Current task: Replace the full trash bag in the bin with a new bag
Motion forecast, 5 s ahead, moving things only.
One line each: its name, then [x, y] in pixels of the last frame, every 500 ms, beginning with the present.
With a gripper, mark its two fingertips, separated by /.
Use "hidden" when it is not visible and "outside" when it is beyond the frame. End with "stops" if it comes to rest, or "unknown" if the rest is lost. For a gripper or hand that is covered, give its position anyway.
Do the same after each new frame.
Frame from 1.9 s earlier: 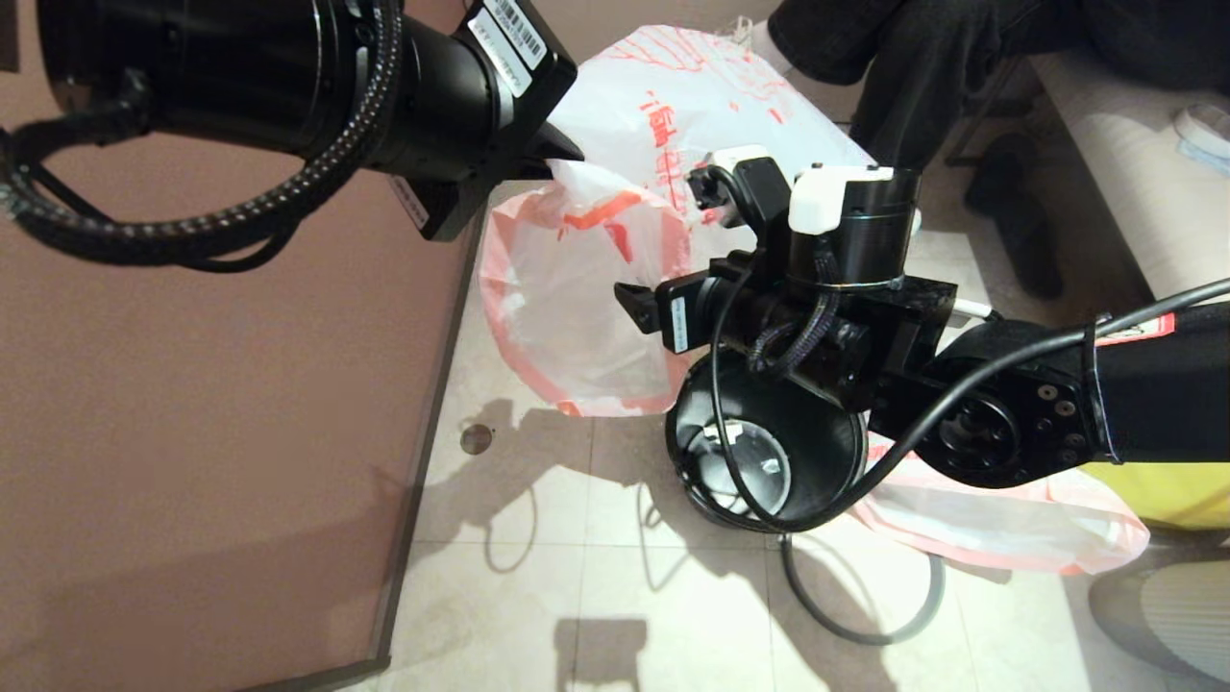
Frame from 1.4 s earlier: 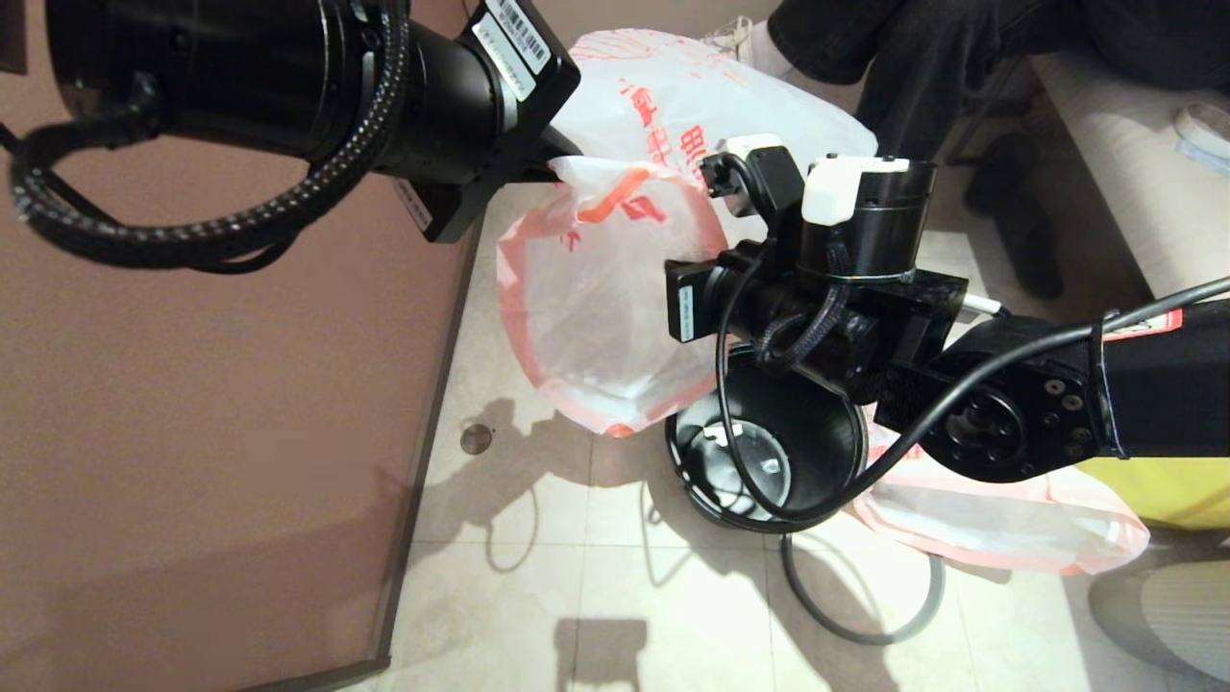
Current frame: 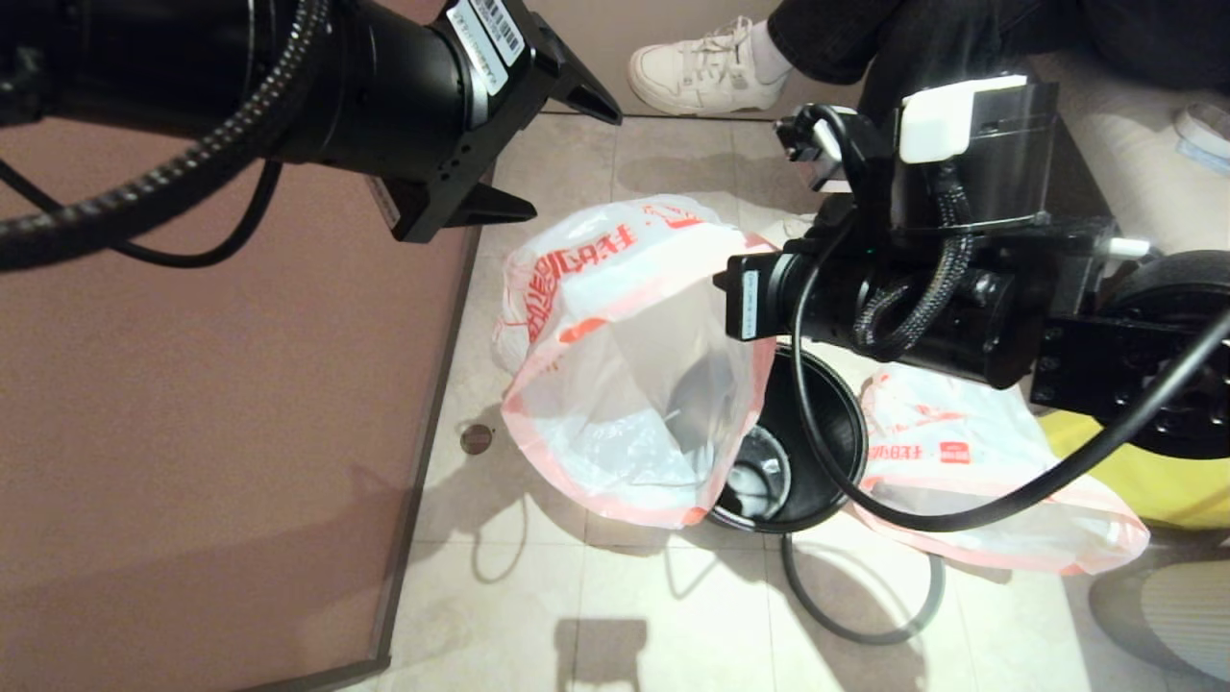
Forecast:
white plastic bag with red print: [638, 359] [718, 335] [798, 311] [895, 293] [919, 308] [929, 337] [887, 348] [834, 366] [814, 411] [833, 404] [840, 412]
robot's left gripper: [526, 199]/[615, 114] [496, 230]/[612, 141] [476, 274]/[600, 209] [469, 319]/[597, 272] [470, 384]/[595, 353] [422, 476]/[554, 463] [398, 540]/[527, 536] [397, 541]/[523, 532] [407, 509]/[531, 496] [433, 444]/[550, 421] [435, 429]/[551, 408]
robot's right gripper: [720, 270]/[722, 270] [806, 206]/[809, 207] [888, 130]/[890, 132] outside outside outside outside [885, 80]/[884, 87] [924, 200]/[923, 204] [920, 252]/[919, 256] [951, 264]/[951, 267]

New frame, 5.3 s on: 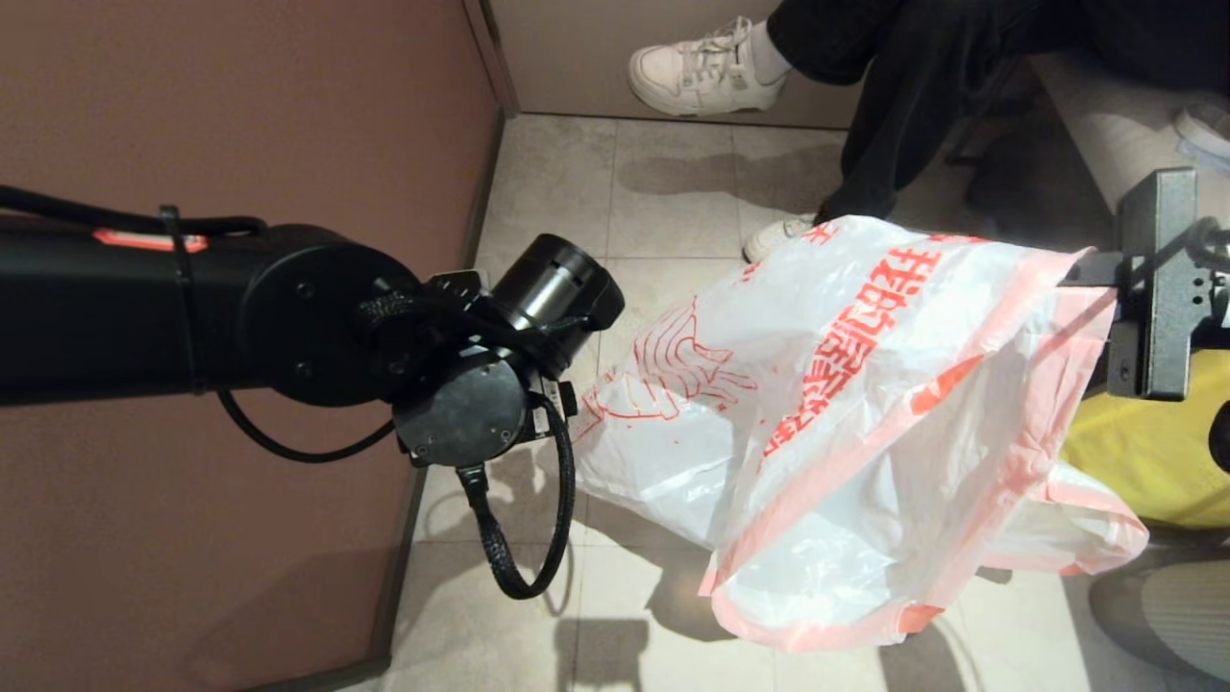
white plastic bag with red print: [842, 423] [863, 383] [878, 372] [891, 362] [902, 353] [896, 350] [899, 350] [910, 350] [922, 354] [923, 377] [932, 383]
robot's left gripper: [433, 424]/[549, 403] [435, 391]/[552, 371] [425, 484]/[545, 482] [503, 449]/[597, 441] [573, 413]/[661, 400] [559, 404]/[577, 401] [577, 375]/[579, 375] [672, 353]/[673, 352] [732, 376]/[734, 376] [734, 417]/[736, 416] [714, 387]/[715, 387]
robot's right gripper: [951, 284]/[951, 287] [1010, 218]/[1009, 221] [992, 219]/[991, 222] [1001, 211]/[1001, 214] [1016, 209]/[1015, 212] [1021, 204]/[1020, 207] [1032, 204]/[1031, 207] [1029, 226]/[1028, 228] [1027, 250]/[1027, 253] [1050, 286]/[1050, 290] [1083, 298]/[1084, 302]

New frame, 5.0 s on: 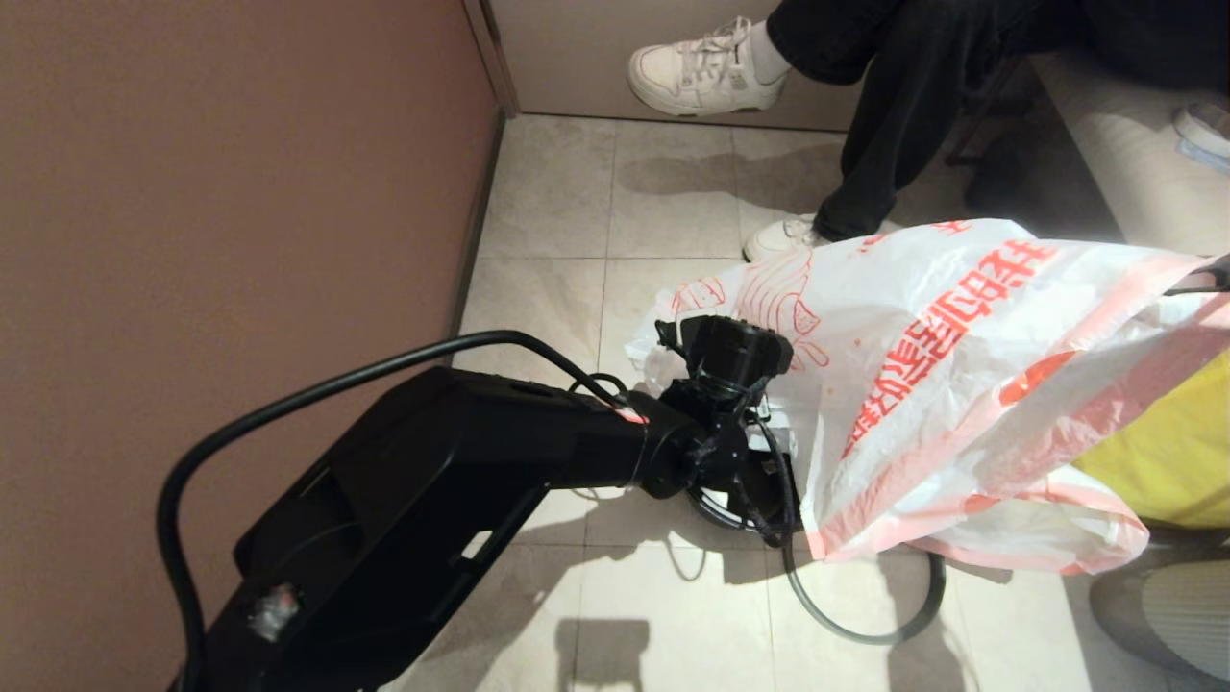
white plastic bag with red print: [932, 383] [932, 386] [932, 390] [945, 398] [961, 408] [952, 428] [947, 442] [945, 447] stops
robot's left gripper: [714, 387]/[715, 387] [628, 296]/[630, 296] [606, 294]/[607, 294] [655, 338]/[656, 337] [726, 391]/[727, 390] [722, 441]/[723, 441] [704, 442]/[705, 442] [712, 388]/[714, 387] [700, 352]/[701, 351] [701, 381]/[703, 380] [732, 422]/[733, 422]
robot's right gripper: [1083, 298]/[1084, 302] [1066, 329]/[1067, 332] [1059, 335]/[1060, 338] [1061, 340]/[1061, 343] [1065, 353]/[1065, 356] [1060, 373]/[1061, 376] [1043, 404]/[1044, 408] [1042, 414]/[1042, 417] [1034, 430]/[1035, 433] stops

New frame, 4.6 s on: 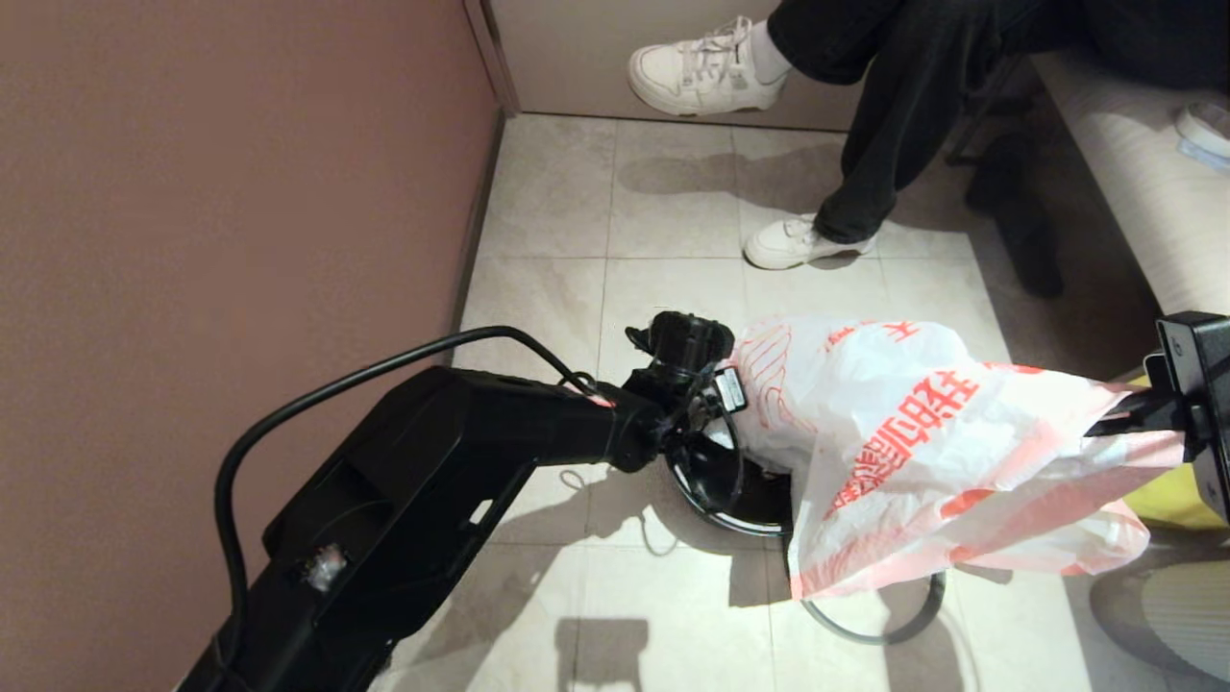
white plastic bag with red print: [942, 450] [951, 456] [946, 457] [936, 457] [914, 457] [874, 448] [836, 431] [813, 435] [804, 437] stops
robot's left gripper: [713, 388]/[714, 387] [730, 432]/[731, 432] [708, 402]/[709, 401] [683, 351]/[685, 350] [648, 347]/[649, 346] [619, 341]/[620, 341] [661, 421]/[662, 420] [678, 474]/[708, 469] [689, 482]/[765, 472] [696, 469]/[787, 459] [690, 457]/[739, 451]
robot's right gripper: [1020, 438]/[1021, 441] [1028, 435]/[1029, 438] [1028, 440]/[1028, 443] [1024, 440]/[1025, 443] [988, 433]/[988, 436] [917, 374]/[918, 375] [867, 332]/[868, 333] [827, 336]/[828, 338] [793, 339]/[793, 340] [781, 351]/[782, 352] [784, 347]/[785, 348]

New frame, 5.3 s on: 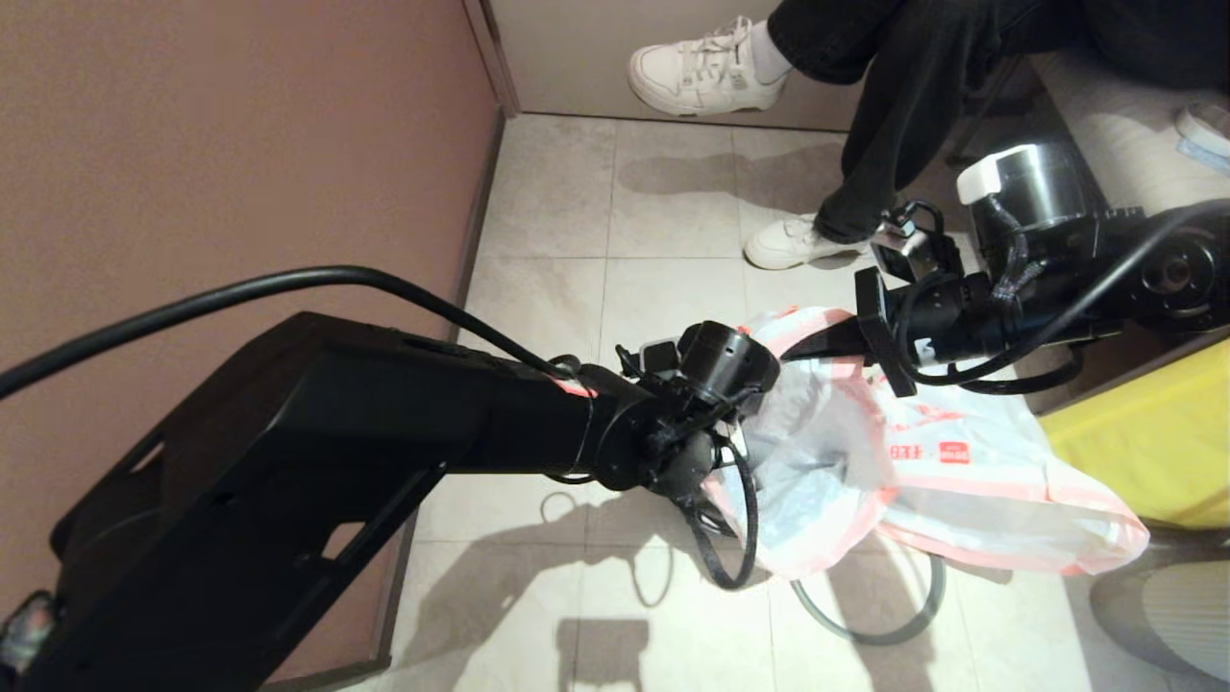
white plastic bag with red print: [794, 440] [783, 439] [772, 439] [764, 436] [762, 430] [754, 420] [757, 416] [751, 421] [747, 423] [760, 413] [753, 434]
robot's left gripper: [691, 441]/[693, 440] [666, 418]/[668, 418] [660, 408]/[661, 407] [652, 403]/[653, 403] [631, 402]/[633, 401] [617, 386]/[619, 386] [616, 380]/[618, 380] [613, 382]/[615, 381] [613, 382]/[614, 382] [613, 394]/[615, 393] [605, 423]/[606, 422]
robot's right gripper: [781, 353]/[782, 354] [785, 385]/[786, 386] [790, 408]/[818, 415] [808, 434]/[853, 415] [850, 387]/[892, 367] [865, 429]/[901, 389] [845, 453]/[876, 411] [833, 438]/[849, 424] [834, 422]/[835, 422] [866, 425]/[867, 425] [885, 453]/[886, 453]

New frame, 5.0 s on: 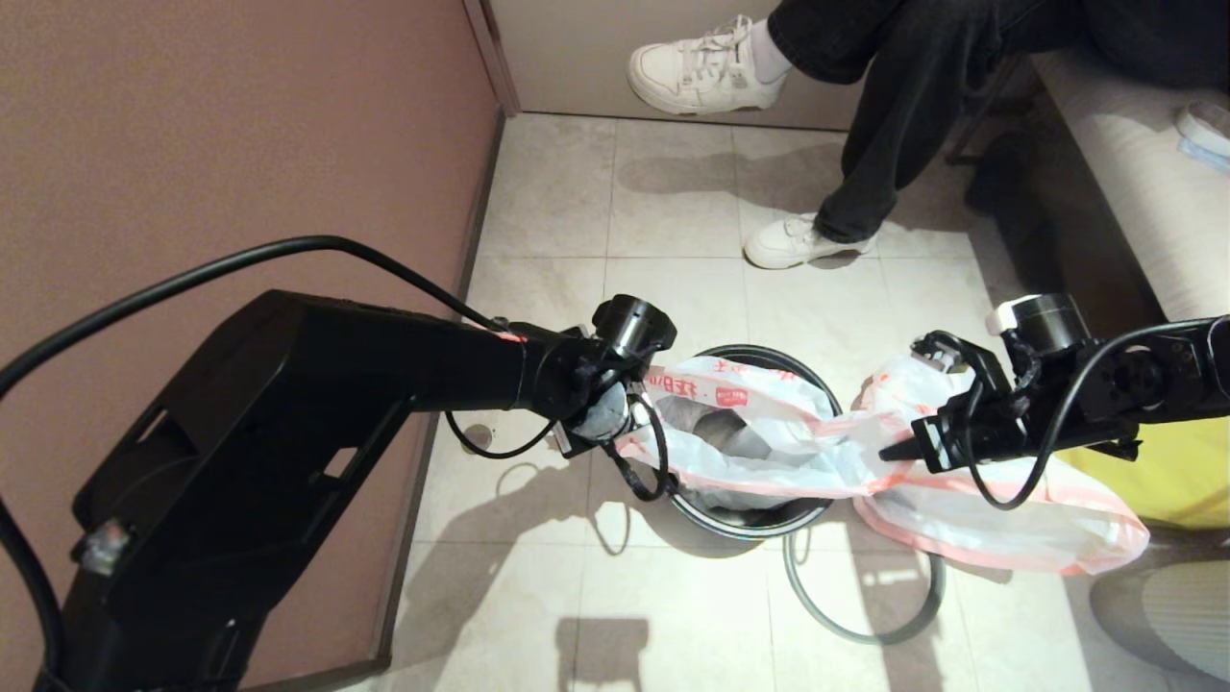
white plastic bag with red print: [753, 434] [757, 460] [749, 465] [741, 467] [736, 461] [738, 463] [745, 469] [749, 482] [747, 485] [741, 468] [738, 463]
robot's left gripper: [605, 423]/[606, 422] [603, 457]/[604, 457] [593, 482]/[594, 481] [583, 475]/[585, 475] [589, 454]/[590, 453] [589, 455]/[590, 454] [592, 461]/[593, 460] [595, 488]/[597, 488] [593, 501]/[594, 501] [592, 455]/[594, 455] [591, 460]/[593, 460]
robot's right gripper: [885, 453]/[886, 453] [888, 494]/[890, 493] [883, 520]/[884, 520] [863, 518]/[864, 518] [848, 492]/[849, 492] [850, 495]/[851, 494] [864, 505]/[865, 504] [869, 520]/[870, 519] [859, 542]/[860, 542] [848, 507]/[849, 507] [849, 492]/[850, 491]

